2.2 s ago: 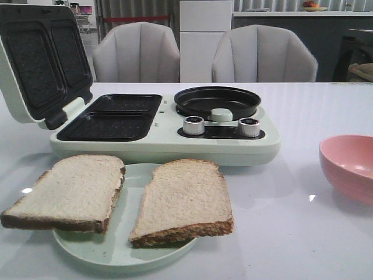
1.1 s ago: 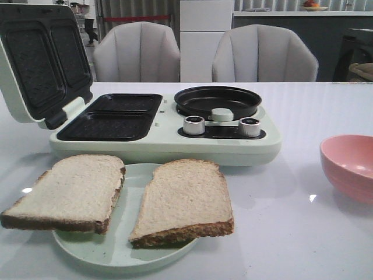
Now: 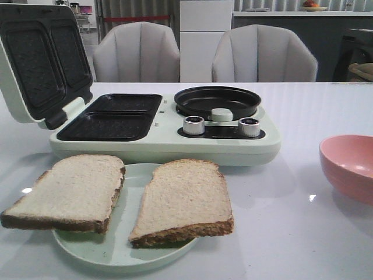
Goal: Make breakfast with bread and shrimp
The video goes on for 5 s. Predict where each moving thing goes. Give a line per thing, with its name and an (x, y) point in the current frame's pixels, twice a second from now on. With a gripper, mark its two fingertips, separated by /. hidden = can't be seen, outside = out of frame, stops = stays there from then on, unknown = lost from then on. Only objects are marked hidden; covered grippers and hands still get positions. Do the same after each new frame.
bread slice with dark crust: (68, 192) (68, 192) (68, 192) (68, 192) (68, 192) (70, 187) (75, 162) (85, 104) (113, 48) (136, 60) (126, 86)
robot's left gripper: outside outside outside (11, 166)/(8, 221) (44, 177)/(41, 226) (44, 186)/(43, 210) (41, 185)/(40, 202) (14, 49)/(20, 68) (75, 7)/(82, 22) (114, 42)/(118, 53) (107, 66)/(111, 78)

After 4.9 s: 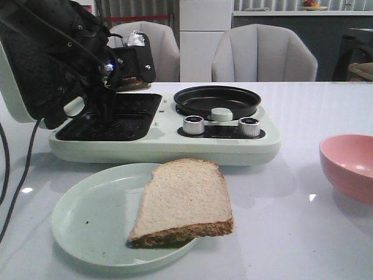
bread slice with dark crust: (125, 84) (129, 88) (130, 89) (128, 96) stops
bread slice with golden crust: (184, 202) (184, 202) (184, 202) (184, 202) (184, 202) (184, 202) (184, 202) (184, 202) (184, 202) (180, 193) (174, 180)
robot's left gripper: (108, 65)/(111, 74) (111, 62)/(118, 83) (98, 45)/(106, 68) (76, 38)/(86, 64) outside/(29, 11) outside outside outside outside stops
robot's right gripper: outside outside outside outside outside outside outside (341, 163)/outside (218, 192)/(259, 210) (198, 187)/(227, 200) (203, 197)/(216, 203)

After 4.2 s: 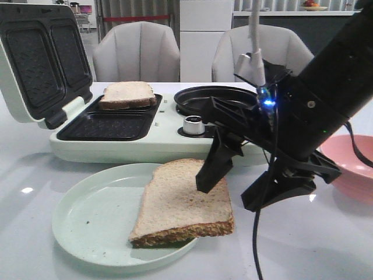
bread slice with golden crust: (184, 202) (178, 188) (172, 174) (166, 161) (142, 130) (117, 100) (111, 100) (111, 109) (110, 118) stops
robot's right gripper: (204, 185)/(243, 202) (199, 194)/(221, 204) (203, 197)/(216, 203) (198, 128)/(211, 136) (173, 46)/(184, 55) (140, 66)/(149, 74) (125, 94)/(143, 107) (133, 65)/(159, 77) (245, 38)/(279, 39) outside outside

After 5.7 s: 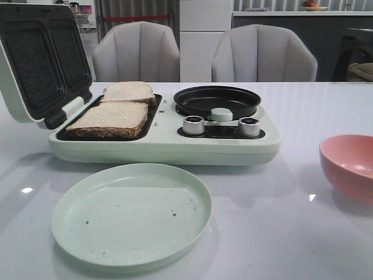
mint green sandwich maker lid: (43, 64) (43, 64) (47, 63) (71, 77) (109, 104) stops
pink bowl: (358, 168) (358, 168) (358, 168) (358, 168) (358, 168) (358, 168) (358, 168) (358, 168) (358, 168) (358, 168) (322, 124)
robot's left gripper: outside outside outside (38, 18)/(44, 14) outside outside outside outside outside outside outside

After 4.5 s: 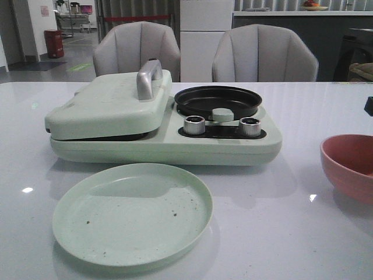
pink bowl: (358, 168) (320, 122) (282, 75) (244, 29) (239, 20) (234, 11) (235, 8) (225, 18) (228, 15) (229, 16) (258, 25)
orange and white shrimp: hidden hidden hidden (245, 54) (240, 45) (235, 35) (236, 30) (227, 43) (228, 46) (223, 84) (220, 102)
robot's right gripper: outside outside (317, 13)/(329, 9) outside outside outside outside outside outside outside outside

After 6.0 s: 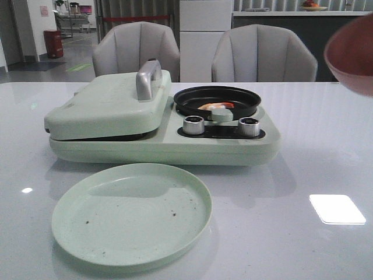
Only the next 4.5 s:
pink bowl: (361, 55) (367, 133) (359, 162) (358, 168) stops

